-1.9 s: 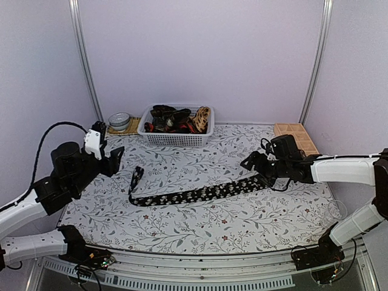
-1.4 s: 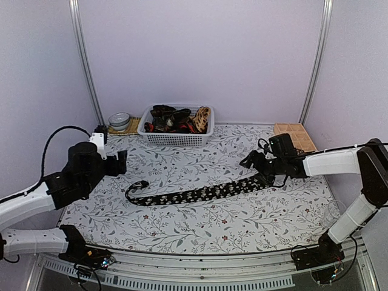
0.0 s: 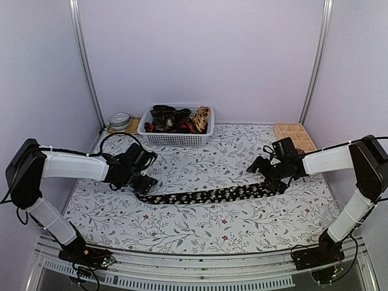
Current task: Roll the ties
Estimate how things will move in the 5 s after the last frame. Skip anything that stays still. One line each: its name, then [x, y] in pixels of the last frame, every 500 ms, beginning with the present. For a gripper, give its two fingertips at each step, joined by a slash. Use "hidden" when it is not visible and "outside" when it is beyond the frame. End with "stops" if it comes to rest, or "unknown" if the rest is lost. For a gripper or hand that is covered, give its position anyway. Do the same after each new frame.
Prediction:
robot's left gripper: [134, 174]/[150, 185] [123, 178]/[132, 182] [106, 170]/[118, 170] [114, 183]/[132, 176] [121, 185]/[135, 180] [129, 176]/[129, 176] [134, 145]/[134, 145] [106, 175]/[116, 165] [105, 172]/[120, 159] [113, 174]/[125, 164] [119, 169]/[121, 168]
robot's right gripper: [247, 170]/[262, 184] [248, 171]/[263, 185] [251, 171]/[267, 185] [236, 152]/[252, 162] [234, 154]/[251, 161] [234, 154]/[252, 161] [235, 152]/[252, 160] [233, 151]/[251, 159] [229, 155]/[246, 164] stops

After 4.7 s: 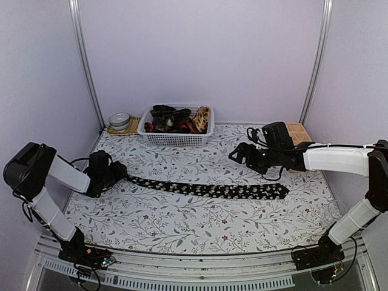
black floral tie: [216, 191] [216, 191] [215, 191] [217, 191] [219, 191] [220, 191] [225, 191] [233, 193] [240, 194] [239, 195] [235, 195]
robot's left gripper: [117, 173]/[125, 167] [119, 168]/[119, 168] [127, 162]/[128, 162] [135, 166]/[135, 167] [131, 176]/[132, 176] [131, 174]/[132, 174] [139, 177]/[139, 177] [154, 189]/[155, 189] [156, 192]/[161, 196] [153, 183]/[166, 192] [138, 175]/[149, 178]
robot's right gripper: [229, 157]/[246, 165] [229, 157]/[246, 166] [228, 157]/[245, 165] [224, 162]/[242, 170] [226, 170]/[243, 178] [234, 177]/[252, 185] [249, 175]/[267, 183] [258, 179]/[278, 187] [224, 158]/[243, 166] [186, 154]/[202, 163] [163, 160]/[174, 169]

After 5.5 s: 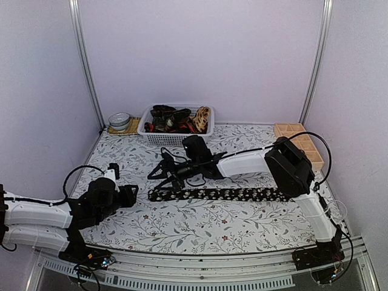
robot's left gripper: [128, 188]/[137, 187] [130, 193]/[139, 192] [131, 193]/[142, 191] [136, 195]/[148, 193] [143, 200]/[154, 196] [145, 198]/[156, 194] [143, 199]/[154, 194] [145, 197]/[155, 191] [151, 194]/[157, 189] [154, 195]/[157, 191] [153, 194]/[154, 193]
robot's right gripper: [148, 179]/[157, 189] [147, 181]/[156, 192] [153, 190]/[163, 200] [153, 188]/[163, 198] [153, 187]/[162, 197] [154, 187]/[163, 198] [154, 187]/[163, 198] [154, 186]/[163, 197] [154, 186]/[163, 197] [154, 186]/[163, 197] [159, 183]/[167, 195]

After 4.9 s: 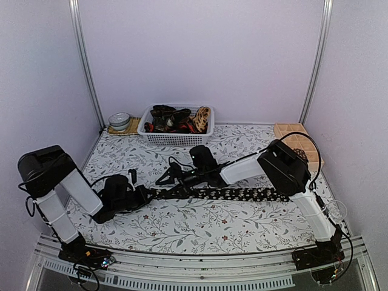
robot's left gripper: [154, 193]/[155, 193] [148, 195]/[149, 194] [145, 195]/[149, 194] [142, 196]/[146, 195] [143, 196]/[146, 195] [146, 198]/[148, 198] [148, 198]/[149, 197] [145, 199]/[149, 197] [147, 198]/[151, 196] [149, 199]/[153, 196] [148, 202]/[154, 197]
robot's right gripper: [157, 184]/[165, 195] [167, 180]/[178, 188] [157, 180]/[166, 184] [151, 180]/[159, 184] [151, 191]/[158, 194] [152, 193]/[158, 196] [155, 197]/[160, 199] [158, 200]/[159, 200] stops

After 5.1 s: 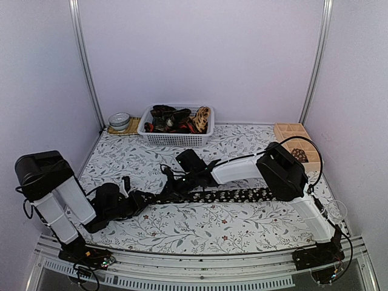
black floral tie: [229, 196] [229, 196] [231, 196] [235, 196] [241, 196] [246, 196] [251, 196] [253, 196] stops
robot's left gripper: [150, 202]/[155, 197] [155, 200]/[155, 200] [153, 198]/[154, 198] [150, 197]/[151, 197] [151, 196]/[152, 196] [153, 194]/[154, 195] [158, 194]/[158, 195] [160, 195]/[161, 196] [162, 195]/[163, 195] [162, 197]/[163, 198] [164, 196]/[169, 199]
robot's right gripper: [158, 200]/[159, 201] [159, 200]/[160, 201] [158, 193]/[165, 196] [174, 192]/[182, 193] [179, 193]/[188, 193] [179, 192]/[188, 193] [181, 191]/[189, 194] [183, 190]/[191, 194] stops

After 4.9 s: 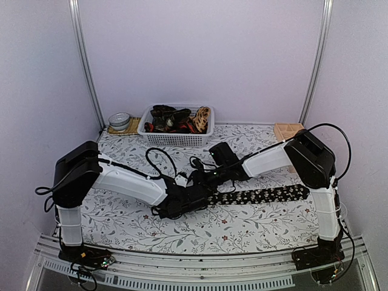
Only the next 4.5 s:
black floral tie: [254, 196] [254, 196] [247, 196] [239, 194] stops
robot's left gripper: [164, 197]/[168, 199] [163, 191]/[176, 197] [159, 184]/[176, 190] [139, 187]/[158, 186] [133, 187]/[148, 184] [139, 179]/[152, 176] [146, 181]/[156, 179] [150, 184]/[159, 182] [152, 183]/[161, 182] [157, 185]/[165, 183]
robot's right gripper: [183, 188]/[192, 193] [183, 187]/[192, 192] [182, 184]/[193, 190] [183, 181]/[197, 185] [175, 172]/[187, 177] [164, 163]/[175, 170] [163, 169]/[173, 177] [162, 174]/[172, 181] [162, 177]/[172, 184] [163, 177]/[171, 184]

